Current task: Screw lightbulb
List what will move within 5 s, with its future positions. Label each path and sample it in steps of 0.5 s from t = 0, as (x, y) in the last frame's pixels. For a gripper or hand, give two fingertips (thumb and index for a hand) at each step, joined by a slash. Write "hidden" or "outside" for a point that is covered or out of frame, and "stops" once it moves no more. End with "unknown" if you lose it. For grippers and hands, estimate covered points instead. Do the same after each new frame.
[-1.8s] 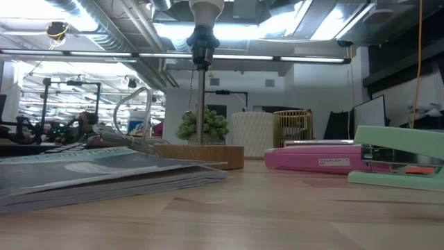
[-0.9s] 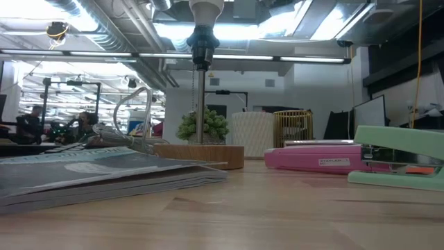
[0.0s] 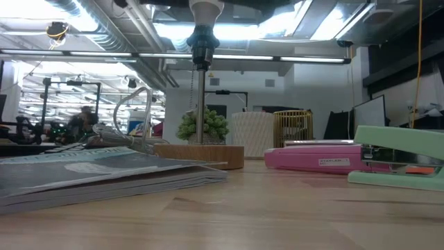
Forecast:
white lightbulb: (206, 6) (206, 6) (205, 6) (205, 6) (204, 6) (203, 5) (202, 5) (199, 4) stops
right black robot hand: (228, 0)/(221, 3) (226, 1)/(219, 5) (224, 2)/(218, 10) (223, 2)/(217, 14) (215, 5)/(214, 17) (209, 9)/(212, 20) (206, 13)/(210, 22) (203, 13)/(208, 23) (202, 12)/(206, 24) (201, 11)/(206, 23) (200, 7)/(207, 21)
robot's left gripper: (188, 4)/(188, 4) outside outside outside outside (188, 5)/(189, 5) (189, 5)/(189, 5) (187, 0)/(187, 0) outside outside (177, 6)/(177, 6)
robot's right gripper: outside/(218, 2) (218, 1)/(221, 10) (220, 9)/(225, 15) (223, 18)/(227, 25) (213, 22)/(218, 31) (206, 20)/(213, 29) (204, 21)/(211, 30) (204, 20)/(210, 29) (204, 20)/(210, 29) (201, 16)/(207, 25) (201, 15)/(207, 26)

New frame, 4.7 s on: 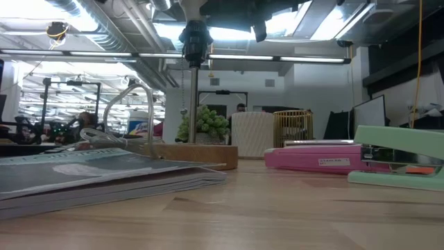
left black robot hand: outside outside (177, 2)/(187, 10) (167, 0)/(175, 4) (166, 1)/(175, 7) (170, 0)/(180, 5) (173, 0)/(184, 2) outside (175, 3)/(189, 22) (172, 4)/(190, 26) (171, 4)/(189, 27)
right black robot hand: (201, 10)/(206, 22) (200, 6)/(208, 20) (199, 2)/(209, 18) (198, 0)/(208, 18) (190, 5)/(207, 23) (188, 4)/(208, 22) (188, 2)/(208, 20) (187, 1)/(206, 19) (187, 1)/(206, 19) (188, 3)/(206, 20) (189, 6)/(206, 21)
robot's left gripper: outside (181, 10)/(181, 10) (185, 11)/(185, 11) (175, 3)/(175, 2) (173, 7)/(173, 7) (180, 8)/(180, 7) outside outside (184, 21)/(184, 21) (187, 29)/(187, 29) (186, 29)/(186, 29)
robot's right gripper: (201, 15)/(206, 25) (200, 13)/(207, 27) (197, 3)/(206, 21) (197, 3)/(205, 21) (190, 13)/(199, 30) (189, 8)/(199, 25) (189, 9)/(199, 25) (189, 8)/(198, 23) (188, 7)/(198, 23) (188, 8)/(198, 23) (190, 12)/(197, 23)

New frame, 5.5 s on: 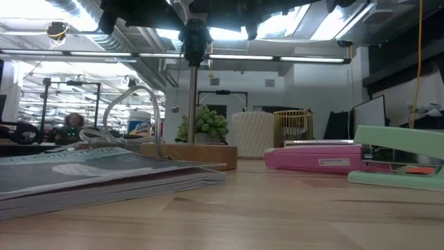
left black robot hand: (169, 3)/(187, 28) (166, 4)/(185, 35) (165, 1)/(175, 15) (169, 4)/(187, 28) (172, 3)/(190, 26) (168, 5)/(183, 33) (165, 7)/(183, 41) (163, 9)/(188, 50) (171, 7)/(197, 77) (179, 7)/(194, 79) (189, 12)/(199, 77)
robot's left gripper: (183, 28)/(183, 28) (180, 36)/(180, 36) (173, 15)/(173, 15) (185, 21)/(185, 21) (188, 26)/(188, 26) (180, 32)/(181, 32) (175, 27)/(175, 27) (182, 23)/(182, 23) (189, 80)/(196, 76) (178, 91)/(190, 86) (188, 79)/(200, 74)

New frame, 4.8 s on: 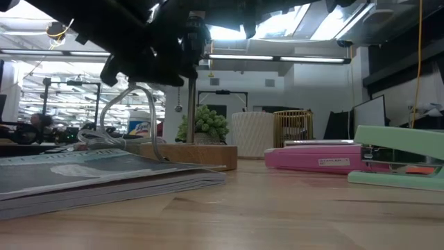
table lamp with round wooden base: (191, 108) (190, 108) (188, 107) (184, 104) (179, 104) (176, 103) (175, 101) (173, 101) (184, 103) (198, 104) (200, 107)
white lightbulb: (196, 1) (197, 1) (197, 1) (197, 1) (193, 1) (191, 0) (191, 0) hidden hidden (208, 0) (206, 1)
gray-covered magazine: (88, 181) (88, 181) (87, 181) (87, 181) (87, 182) (85, 183) (83, 184) (77, 187) stops
bundled clear power cord: (118, 131) (117, 131) (115, 131) (110, 131) (100, 133) (95, 135) (93, 135) (87, 136) stops
left black robot hand: (186, 10)/(197, 76) (194, 15)/(202, 80) (198, 18)/(205, 82) (197, 15)/(203, 78) (192, 14)/(198, 78) (188, 12)/(196, 81) (184, 14)/(195, 79) (179, 11)/(196, 79) (185, 12)/(205, 80) (194, 13)/(217, 82) (197, 16)/(218, 85)
right black robot hand: (188, 5)/(205, 19) (189, 6)/(205, 20) (189, 5)/(205, 19) (189, 1)/(204, 16) (187, 1)/(201, 15) (187, 0)/(200, 14) (189, 0)/(199, 9) (197, 0)/(205, 15) (203, 0)/(209, 18) (210, 0)/(214, 21) (210, 2)/(214, 22)
robot's left gripper: (183, 82)/(195, 76) (193, 87)/(204, 83) (198, 84)/(200, 84) (196, 80)/(198, 80) (188, 86)/(190, 87) (187, 88)/(189, 89) (185, 86)/(187, 86) (187, 84)/(189, 85) (191, 90)/(194, 90) (208, 95)/(210, 95) (209, 97)/(211, 97)
robot's right gripper: (190, 11)/(196, 22) (190, 12)/(196, 22) (190, 11)/(196, 21) (189, 9)/(195, 19) (188, 4)/(192, 14) outside/(190, 9) outside/(187, 6) (198, 1)/(193, 9) outside/(198, 7) outside (209, 1)/(199, 9)

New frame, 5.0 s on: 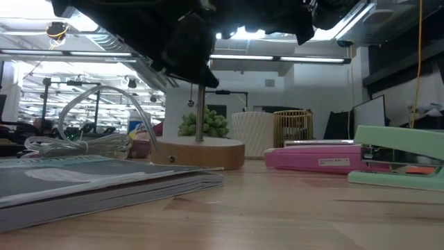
table lamp with round wooden base: (201, 107) (198, 108) (196, 109) (196, 108) (196, 105) (195, 103) (201, 104) (192, 103) (183, 100) (195, 98) (207, 97)
left black robot hand: (197, 16)/(219, 85) (201, 20)/(216, 90) (201, 24)/(214, 92) (198, 24)/(213, 92) (188, 18)/(215, 87) (185, 21)/(217, 85) (191, 7)/(224, 90) (186, 8)/(214, 91) (178, 11)/(204, 89) (174, 6)/(218, 84) (170, 1)/(232, 78)
right black robot hand: (210, 1)/(214, 22) (207, 3)/(212, 24) (201, 7)/(211, 24) (199, 7)/(210, 23) (203, 2)/(211, 19) (210, 0)/(220, 19) (214, 0)/(225, 18) (211, 0)/(219, 17) (208, 0)/(214, 17) (217, 0)/(225, 13) (225, 0)/(237, 10)
robot's left gripper: (209, 97)/(211, 97) (208, 97)/(210, 97) (207, 99)/(210, 99) (207, 98)/(210, 98) (208, 93)/(210, 93) (209, 91)/(210, 93) (213, 103)/(215, 102) (214, 99)/(215, 99) (193, 98)/(195, 98) (201, 101)/(202, 102) (227, 88)/(227, 87)
robot's right gripper: outside/(200, 9) (207, 4)/(198, 13) (201, 9)/(195, 21) (195, 8)/(192, 20) outside/(194, 1) outside outside outside outside/(198, 2) outside outside

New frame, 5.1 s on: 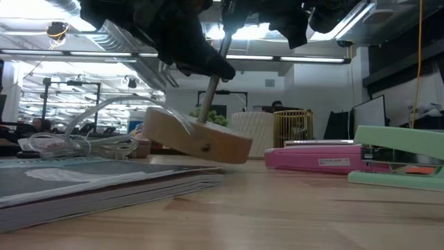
table lamp with round wooden base: (210, 93) (211, 94) (213, 99) (214, 103) (215, 106) stops
left black robot hand: (171, 1)/(234, 74) (182, 2)/(231, 78) (196, 5)/(223, 83) (200, 9)/(217, 65) (205, 13)/(212, 47) (196, 20)/(190, 38) (194, 20)/(182, 30) (198, 17)/(187, 28) (195, 25)/(185, 31) (193, 24)/(182, 30) (199, 14)/(192, 26)
right black robot hand: (228, 0)/(239, 8) (224, 0)/(236, 9) (218, 0)/(230, 13) (215, 1)/(227, 17) (213, 1)/(224, 20) (212, 2)/(223, 21) (210, 3)/(222, 21) (209, 4)/(222, 22) (213, 3)/(226, 23) stops
robot's left gripper: (229, 84)/(229, 83) (229, 80)/(230, 79) (216, 97)/(221, 92) (189, 79)/(195, 70) (206, 41)/(212, 26) (181, 24)/(193, 14) (184, 33)/(197, 25) (189, 28)/(202, 21) (186, 32)/(196, 28) (183, 27)/(191, 24) (193, 24)/(201, 17)
robot's right gripper: outside outside outside outside/(205, 6) (211, 3)/(202, 12) (210, 6)/(201, 15) (207, 10)/(200, 19) (206, 12)/(199, 20) (213, 4)/(203, 13) stops

